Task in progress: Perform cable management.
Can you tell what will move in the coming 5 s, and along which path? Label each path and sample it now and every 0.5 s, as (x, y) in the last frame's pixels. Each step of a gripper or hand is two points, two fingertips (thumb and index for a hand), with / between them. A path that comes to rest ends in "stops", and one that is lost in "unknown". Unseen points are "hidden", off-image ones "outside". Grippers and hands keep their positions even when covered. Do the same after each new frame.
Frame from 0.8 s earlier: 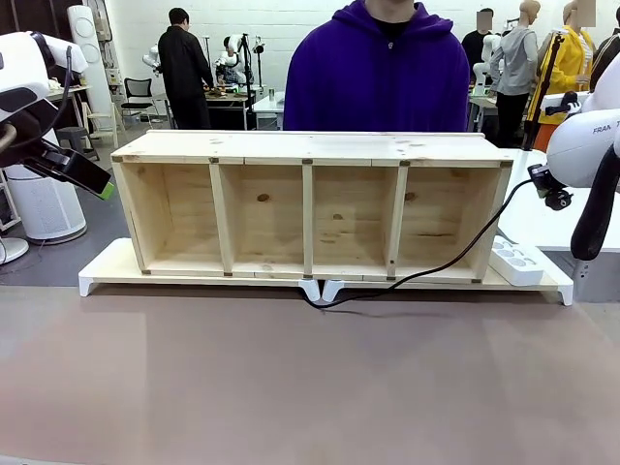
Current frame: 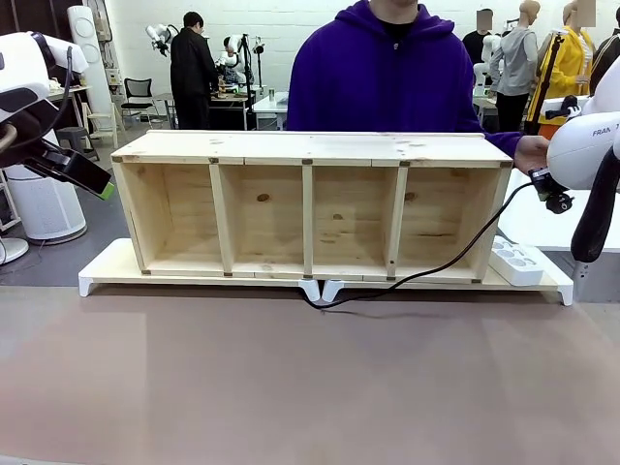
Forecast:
black power cable with plug: (455, 261) (456, 261) (457, 261) (459, 261) (460, 260) (458, 268) (458, 274) (460, 276) (463, 281) (478, 289) (498, 298)
human hand: (552, 149)/(556, 169) (540, 175)/(532, 194) (540, 178)/(535, 197) (546, 187)/(543, 200) (553, 195)/(550, 206) (557, 207)/(557, 220) (566, 215)/(568, 230) (567, 229)/(573, 238) (564, 238)/(571, 245) outside outside
robot's right gripper: (552, 197)/(544, 198) (552, 197)/(544, 198) (560, 195)/(537, 198) (573, 192)/(529, 198) stops

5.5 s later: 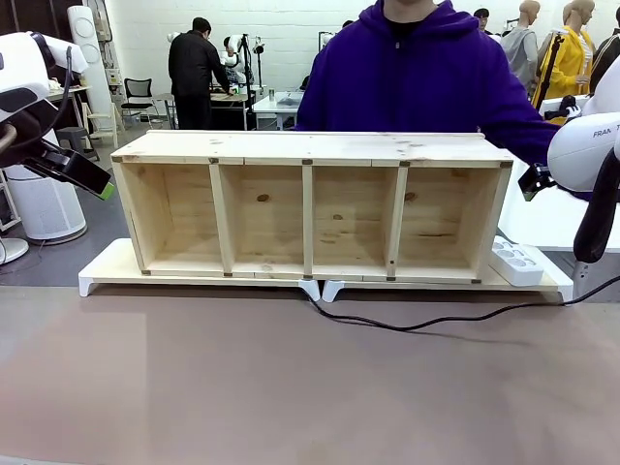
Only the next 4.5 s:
black power cable with plug: (519, 306) (534, 306) (549, 305) (553, 306) (555, 306) (556, 307) (556, 307) (556, 307) (553, 307) (550, 308)
white power strip: (513, 261) (513, 261) (513, 261) (513, 261) (513, 261) (512, 262) (512, 262) (511, 262) (502, 262) (495, 262)
human hand: outside outside (512, 210)/(516, 224) (509, 221)/(514, 232) (504, 234)/(511, 243) (499, 248)/(508, 254) (498, 245)/(505, 249) (497, 241)/(502, 244) (499, 210)/(504, 216) (498, 211)/(504, 217)
robot's left gripper: (106, 192)/(52, 170) (133, 178)/(84, 159) (119, 184)/(68, 163) stops

